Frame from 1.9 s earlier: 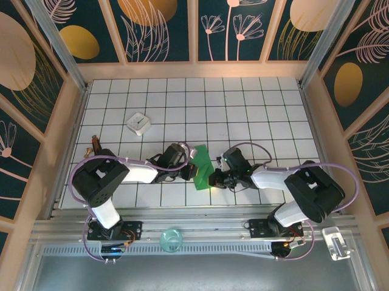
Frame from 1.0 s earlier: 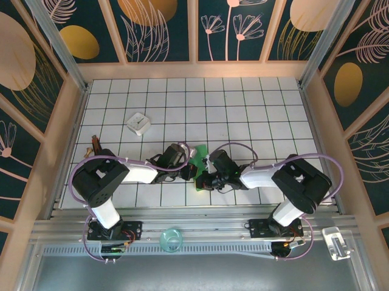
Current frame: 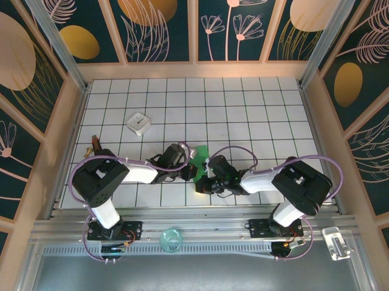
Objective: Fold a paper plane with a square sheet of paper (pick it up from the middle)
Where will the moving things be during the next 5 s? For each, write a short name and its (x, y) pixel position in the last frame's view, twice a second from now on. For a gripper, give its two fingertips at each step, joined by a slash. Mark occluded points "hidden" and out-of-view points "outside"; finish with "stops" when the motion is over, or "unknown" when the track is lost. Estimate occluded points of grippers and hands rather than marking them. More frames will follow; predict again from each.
robot's right gripper: (196, 189)/(196, 189) (199, 183)/(199, 183) (199, 177)/(199, 177) (202, 179)/(202, 179) (198, 183)/(198, 183) (198, 185)/(198, 185) (196, 190)/(196, 190) (199, 189)/(199, 189) (203, 169)/(203, 169) stops

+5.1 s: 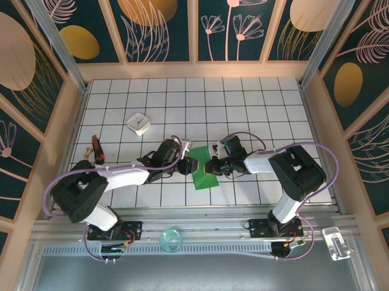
robot's left gripper: (191, 162)/(197, 164) (206, 175)/(207, 175) (206, 179)/(206, 179) (205, 181)/(205, 181) (201, 185)/(201, 185) (195, 192)/(196, 192) (202, 180)/(203, 180) (201, 185)/(201, 185) stops

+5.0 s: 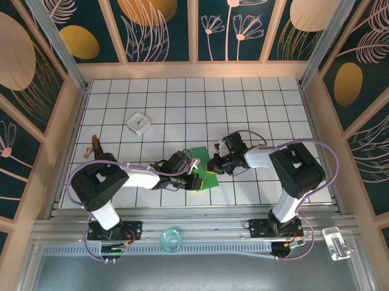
robot's left gripper: (201, 186)/(201, 186) (201, 186)/(201, 186) (198, 167)/(202, 167) (197, 170)/(197, 170) stops
robot's right gripper: (208, 170)/(208, 170) (215, 161)/(215, 161) (220, 161)/(221, 161) (216, 173)/(221, 174) (215, 181)/(221, 183) (210, 180)/(216, 181) (214, 182)/(220, 183) (210, 182)/(215, 183) (208, 177)/(214, 179) (209, 172)/(214, 174) (214, 177)/(216, 178)

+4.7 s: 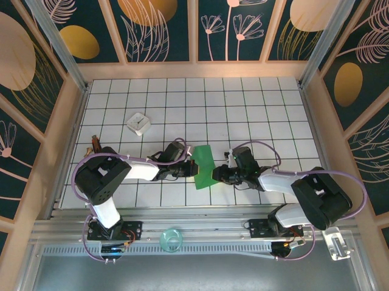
green folded paper: (205, 167) (205, 167) (210, 148) (209, 149) (199, 160) (195, 163) stops
robot's left gripper: (197, 171)/(198, 171) (197, 171)/(198, 171) (195, 164)/(201, 163) (164, 139)/(172, 135) (172, 151)/(179, 147) (186, 151)/(189, 149) (190, 150)/(194, 149) stops
robot's right gripper: (212, 176)/(215, 177) (215, 179)/(217, 179) (216, 168)/(216, 168) (213, 156)/(213, 156) (197, 179)/(197, 179) (195, 180)/(195, 180) (194, 181)/(194, 181) (193, 183)/(195, 181) (195, 183)/(198, 181) stops

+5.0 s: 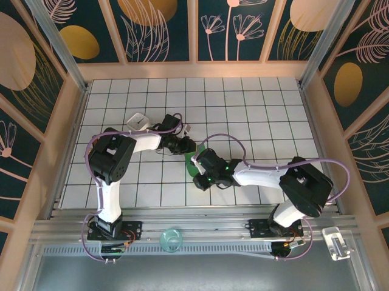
robot's right gripper: (197, 182)/(199, 180) (196, 181)/(197, 181) (197, 175)/(198, 175) (203, 171)/(203, 171) (206, 168)/(206, 168) (206, 169)/(206, 169) stops

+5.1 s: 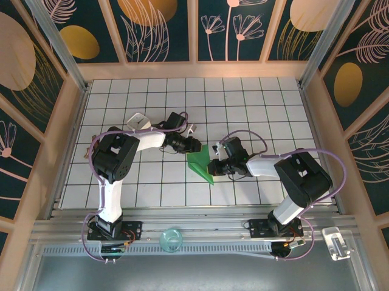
robot's left gripper: (195, 151)/(200, 150) (195, 150)/(202, 149) (198, 163)/(198, 163) (209, 177)/(209, 177) (210, 180)/(210, 180) (211, 180)/(211, 180) (210, 182)/(210, 181) (207, 182)/(207, 182) (202, 152)/(202, 152) (206, 153)/(206, 153) (206, 154)/(206, 154)

